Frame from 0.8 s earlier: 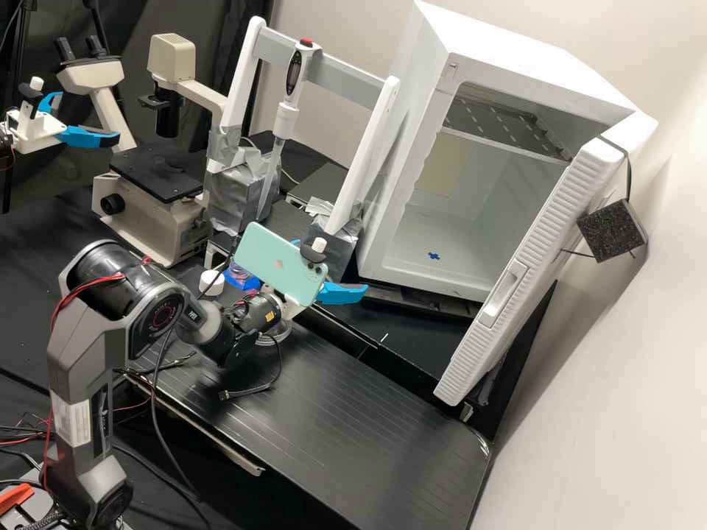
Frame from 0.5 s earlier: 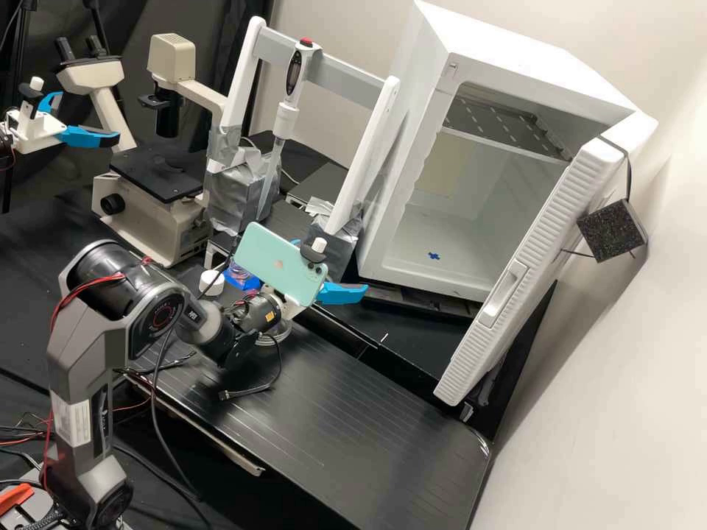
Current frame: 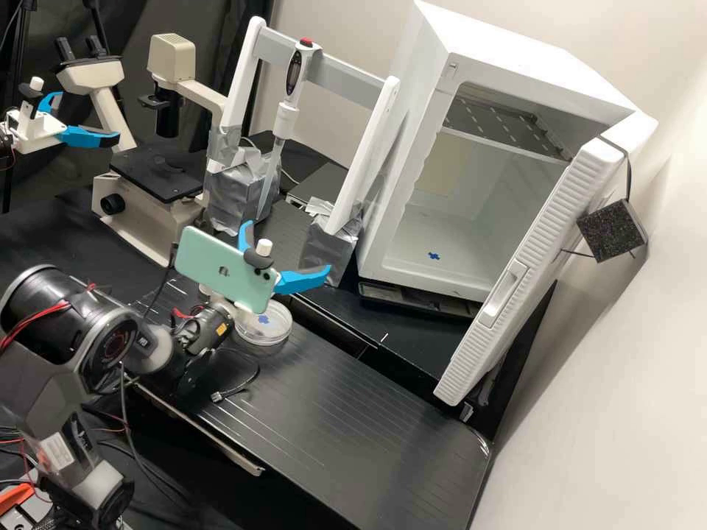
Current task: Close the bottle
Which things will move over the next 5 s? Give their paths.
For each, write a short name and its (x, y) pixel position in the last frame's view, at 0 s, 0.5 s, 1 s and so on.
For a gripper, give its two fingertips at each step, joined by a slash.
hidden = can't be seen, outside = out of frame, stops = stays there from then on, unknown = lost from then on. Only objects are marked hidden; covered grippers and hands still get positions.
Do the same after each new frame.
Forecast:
white bottle cap: (212, 283) (212, 283) (212, 283) (212, 282) (213, 282) (213, 281) (213, 279) (212, 276) (224, 265) (240, 253) (240, 256)
robot's right gripper: (334, 273)/(255, 226) (259, 278)/(166, 252) (229, 273)/(213, 268) (231, 269)/(214, 263) (222, 272)/(205, 267) (223, 271)/(206, 266) (226, 272)/(208, 267) (226, 271)/(209, 265) (232, 253)/(214, 247) (254, 246)/(238, 239) (255, 249)/(239, 243)

